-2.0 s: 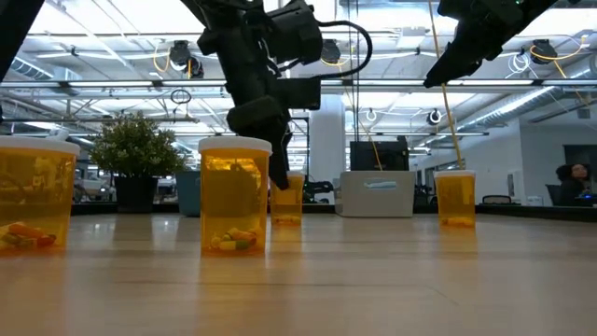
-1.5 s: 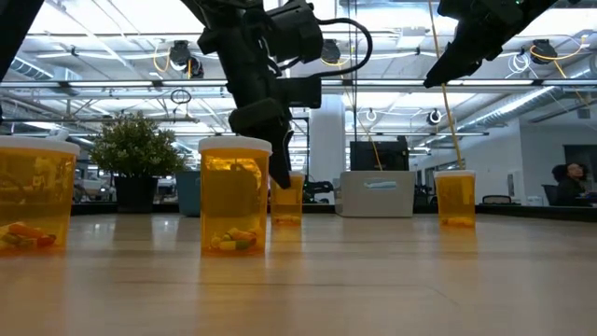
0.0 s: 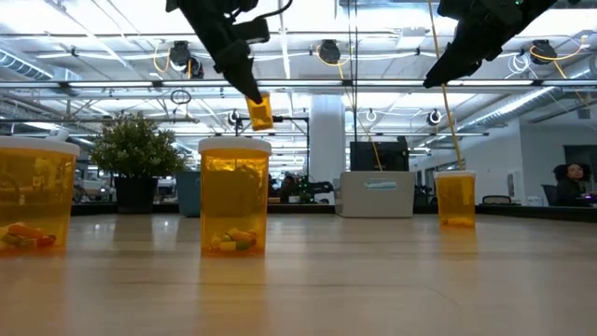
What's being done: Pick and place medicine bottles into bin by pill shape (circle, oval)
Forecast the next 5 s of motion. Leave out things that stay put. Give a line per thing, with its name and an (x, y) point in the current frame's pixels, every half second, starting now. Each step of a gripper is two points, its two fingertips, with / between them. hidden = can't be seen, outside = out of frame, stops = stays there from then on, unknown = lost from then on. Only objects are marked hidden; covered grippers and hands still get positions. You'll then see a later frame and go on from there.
robot's left gripper: (260, 103)/(261, 104) (235, 127)/(239, 127) (218, 152)/(224, 153) (218, 177)/(223, 179) (215, 179)/(221, 182) (218, 178)/(224, 181) (233, 144)/(239, 146) (248, 130)/(248, 130) (254, 111)/(245, 107) (245, 74)/(222, 61) (274, 57)/(257, 44)
robot's right gripper: (431, 83)/(429, 90) (428, 80)/(426, 87) (423, 73)/(420, 80) (422, 72)/(419, 79) (422, 72)/(419, 79) (422, 72)/(419, 78) (432, 84)/(430, 92) (462, 121)/(460, 129) (489, 159)/(484, 169) (501, 191)/(495, 200) (485, 209)/(478, 212)

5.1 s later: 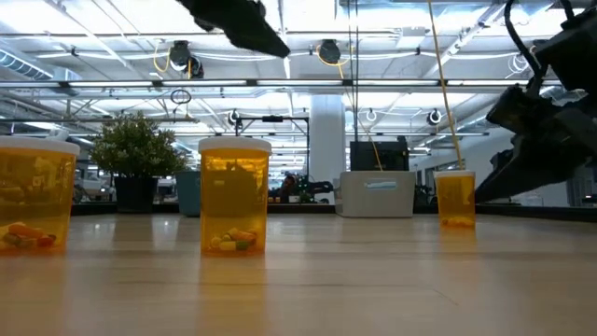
amber pill bottle with white cap: (455, 199) (455, 199) (453, 199) (434, 185) (411, 168) (416, 176) (425, 191) (424, 191) (396, 198) (396, 198) (379, 198)
robot's left gripper: (288, 56)/(275, 44) (308, 78)/(301, 71) (307, 81)/(300, 75) (311, 77)/(304, 70) (306, 88)/(299, 81) (360, 125)/(363, 118) (353, 149)/(358, 147) (352, 152)/(356, 150) (349, 157)/(352, 155) stops
robot's right gripper: (483, 207)/(475, 210) (481, 230)/(474, 229) (466, 237)/(458, 235) (430, 211)/(426, 212) (411, 205)/(409, 206) (409, 210)/(406, 210) (424, 230)/(421, 229) (423, 230)/(421, 229) (427, 234)/(423, 232) (422, 236)/(417, 233) (400, 255)/(397, 250)

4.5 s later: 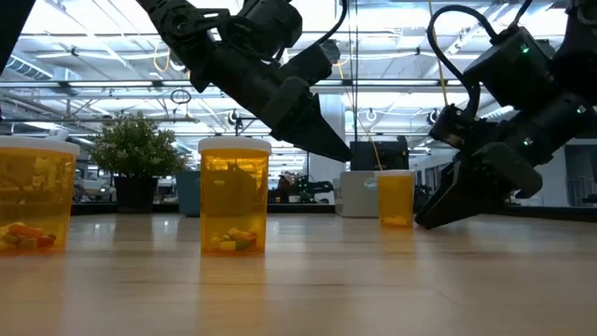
amber pill bottle with white cap: (396, 198) (379, 198) (363, 197) (347, 197) (342, 190) (340, 188) (340, 188) (340, 188) (334, 179) (314, 142) hidden
robot's left gripper: (348, 157)/(351, 156) (348, 158)/(350, 158) (339, 133)/(342, 128) (331, 123)/(325, 117) (335, 159)/(328, 162) (341, 171)/(334, 175) (344, 171)/(339, 173) (346, 170)/(341, 172) (343, 168)/(338, 171) (302, 116)/(300, 118) (250, 123)/(255, 125)
robot's right gripper: (422, 236)/(417, 233) (400, 255)/(397, 250) (388, 243)/(386, 241) (345, 236)/(345, 233) (335, 223)/(336, 222) (334, 223)/(336, 222) (335, 224)/(337, 222) (335, 224)/(337, 223) (337, 224)/(338, 223) (384, 211)/(382, 214) (406, 198)/(401, 200)

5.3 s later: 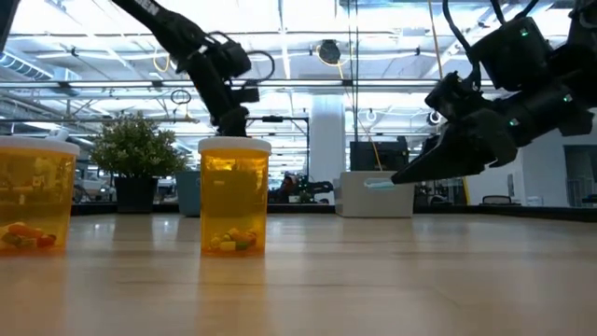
robot's left gripper: (246, 150)/(251, 153) (243, 170)/(248, 174) (241, 180)/(246, 183) (239, 182)/(244, 185) (239, 180)/(246, 185) (246, 129)/(253, 131) (250, 69)/(245, 59) (245, 24)/(228, 4) (248, 29)/(230, 10) (253, 23)/(235, 5) (259, 16)/outside
robot's right gripper: (398, 187)/(393, 189) (396, 187)/(392, 189) (397, 189)/(393, 190) (397, 189)/(393, 190) (398, 190)/(394, 191) (401, 196)/(396, 196) (403, 198)/(400, 201) (461, 181)/(444, 192) outside/(574, 213) outside outside

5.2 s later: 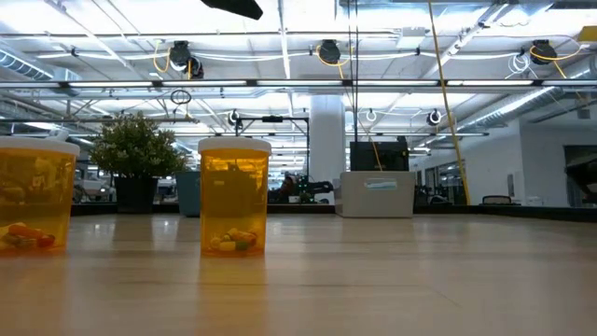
amber pill bottle with white cap: hidden (595, 181) (513, 159) (429, 136) (435, 153) (435, 158) stops
robot's left gripper: (261, 15)/outside (270, 12)/outside (291, 26)/(286, 9) (309, 86)/(300, 74) (358, 93)/(347, 76) (388, 95)/(386, 75) (419, 123)/(424, 113) (427, 130)/(434, 124) (430, 129)/(433, 122) (430, 144)/(433, 140) (431, 143)/(433, 140)
robot's right gripper: outside outside (511, 199)/(490, 209) (426, 174)/(423, 183) (434, 191)/(432, 198) (433, 196)/(432, 202) (428, 197)/(428, 202) stops

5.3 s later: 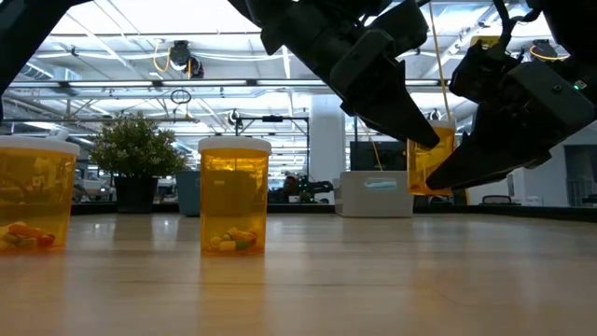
amber pill bottle with white cap: (431, 159) (412, 136) (384, 119) (321, 124) (258, 128) hidden hidden hidden hidden hidden hidden
robot's left gripper: (431, 143)/(433, 140) (428, 142)/(430, 139) (383, 100)/(381, 93) (314, 70)/(312, 64) (247, 100)/(248, 98) (219, 155)/(225, 156) (212, 168)/(219, 170) (213, 175)/(221, 177) (210, 182)/(219, 185) (209, 181)/(219, 185) (216, 159)/(225, 161)
robot's right gripper: (428, 196)/(428, 201) (429, 192)/(427, 202) (431, 198)/(430, 205) (432, 200)/(430, 205) (427, 198)/(425, 201) (404, 192)/(407, 193) stops

